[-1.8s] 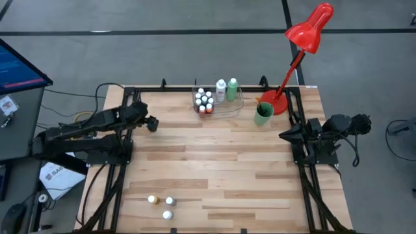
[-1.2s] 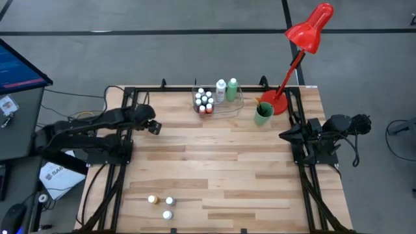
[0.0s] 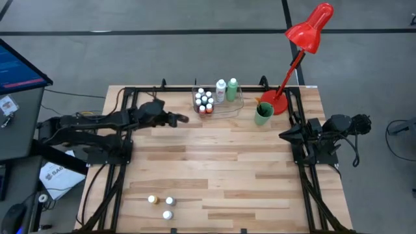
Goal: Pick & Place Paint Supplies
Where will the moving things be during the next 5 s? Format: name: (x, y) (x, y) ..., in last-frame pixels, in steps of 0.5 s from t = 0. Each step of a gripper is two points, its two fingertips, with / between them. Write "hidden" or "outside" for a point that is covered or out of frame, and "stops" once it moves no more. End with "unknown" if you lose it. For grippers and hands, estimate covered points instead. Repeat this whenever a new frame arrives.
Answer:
small dark paint bottle: (181, 118) (212, 122) (220, 127) (226, 131) hidden hidden hidden (211, 139) stops
robot's left gripper: (177, 115)/(180, 115) (207, 117)/(210, 119) (225, 121)/(228, 124) (225, 127)/(227, 130) (217, 132)/(219, 135) (212, 135)/(214, 139) (211, 135)/(215, 141) (211, 127)/(215, 136) (185, 107)/(189, 114) (159, 109)/(159, 110) (159, 119)/(159, 119)
robot's right gripper: (280, 136)/(280, 135) (280, 136)/(280, 135) (280, 136)/(280, 135) (280, 135)/(280, 134) (280, 136)/(279, 135) (279, 136)/(279, 135) (279, 131)/(278, 128) (257, 133)/(259, 122) (228, 134)/(230, 123) (209, 140)/(211, 130) (208, 141)/(210, 131)

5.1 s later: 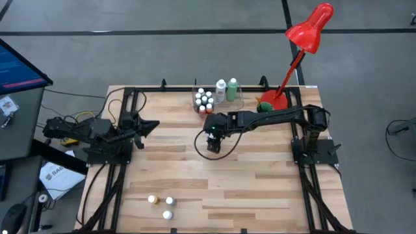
small dark paint bottle: (211, 139) (211, 138) (211, 136) (214, 120) (217, 103) (219, 95) (218, 101) (218, 104) stops
robot's left gripper: (160, 121)/(160, 121) (159, 123)/(159, 123) (160, 125)/(160, 125) (160, 125)/(160, 125) (160, 125)/(160, 125) (160, 125)/(160, 125) (160, 125)/(160, 125) (160, 125)/(160, 125) (161, 126)/(162, 128) (167, 135)/(167, 139) (167, 135)/(168, 139)
robot's right gripper: (208, 141)/(210, 131) (209, 138)/(212, 130) (209, 137)/(211, 133) (206, 127)/(207, 123) (216, 92)/(219, 88) (218, 97)/(220, 94) (214, 103)/(217, 100) (214, 102)/(219, 97) (212, 94)/(217, 88) (224, 106)/(228, 99) (226, 109)/(229, 101)

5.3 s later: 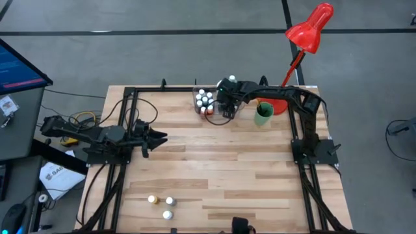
small dark paint bottle: (220, 107) (223, 109) (224, 110) (226, 111) (227, 112) (231, 112) (234, 113) stops
large green paint bottle: (232, 88) (233, 89) (233, 89) (233, 89) (233, 90) (233, 91) (233, 95) (235, 101) stops
small red paint bottle: (203, 112) (203, 112) (206, 114) (208, 116) stops
small orange paint bottle: (210, 110) (211, 110) (213, 112) (215, 114) (217, 116) (214, 115) stops
robot's right gripper: (226, 108)/(228, 100) (228, 114)/(228, 106) (230, 115)/(229, 107) (230, 115)/(229, 107) (231, 118)/(230, 111) (229, 116)/(229, 113) (227, 110)/(226, 108) (226, 111)/(226, 105) (226, 112)/(227, 105) (235, 113)/(236, 110) (234, 110)/(234, 110)

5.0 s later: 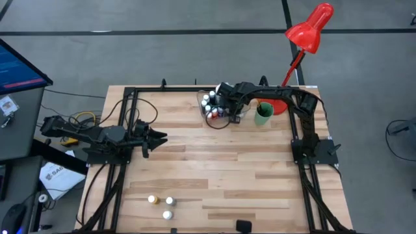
large green paint bottle: (235, 99) (235, 99) (235, 99) (235, 99) (235, 99) (235, 98) (236, 97) (234, 92) (229, 80) (230, 88) (228, 91)
robot's right gripper: (234, 110)/(234, 110) (233, 107)/(234, 107) (233, 102)/(234, 98) (228, 81)/(231, 74) (227, 86)/(230, 79) (223, 87)/(226, 80) (223, 91)/(225, 88) (220, 85)/(221, 82) (219, 70)/(221, 67) (225, 76)/(228, 74) (222, 80)/(225, 77)

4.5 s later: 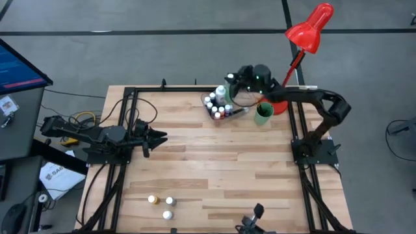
small yellow paint bottle: (153, 200) (153, 200) (153, 200) (153, 200) (153, 200) (153, 200) (153, 200) (154, 199) (157, 194) (167, 170) (194, 139)
robot's left gripper: (167, 134)/(168, 139) (167, 134)/(168, 138) (167, 133)/(168, 137) (168, 145)/(166, 149) (158, 195)/(155, 202) (156, 196)/(155, 204) (155, 193)/(154, 201) (154, 196)/(153, 204) (156, 196)/(155, 200) (163, 166)/(164, 169) (195, 133)/(197, 136)
robot's right gripper: (225, 76)/(228, 74) (222, 80)/(225, 77) (221, 82)/(226, 75) (229, 81)/(235, 72) (230, 104)/(234, 94) (223, 110)/(227, 100) (222, 112)/(227, 103) (223, 113)/(227, 103) (223, 113)/(227, 104) (230, 117)/(235, 108) (241, 120)/(246, 111)

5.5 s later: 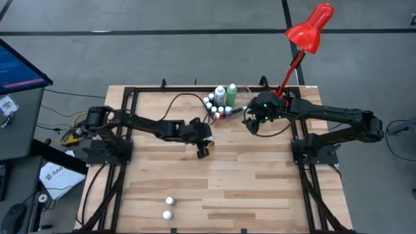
small yellow paint bottle: (211, 141) (211, 141) (211, 140) (211, 140) (211, 140) (211, 139) (224, 118) (239, 95) (237, 99) stops
robot's left gripper: (211, 137)/(212, 140) (211, 137)/(212, 142) (209, 132)/(211, 143) (184, 126)/(187, 136) (169, 128)/(173, 136) stops
robot's right gripper: (242, 122)/(247, 113) (242, 122)/(247, 113) (228, 128)/(231, 118) (213, 143)/(213, 130) (211, 142)/(211, 132) (211, 138)/(211, 134) (226, 103)/(228, 100) (241, 94)/(244, 92) (237, 96)/(239, 93) stops

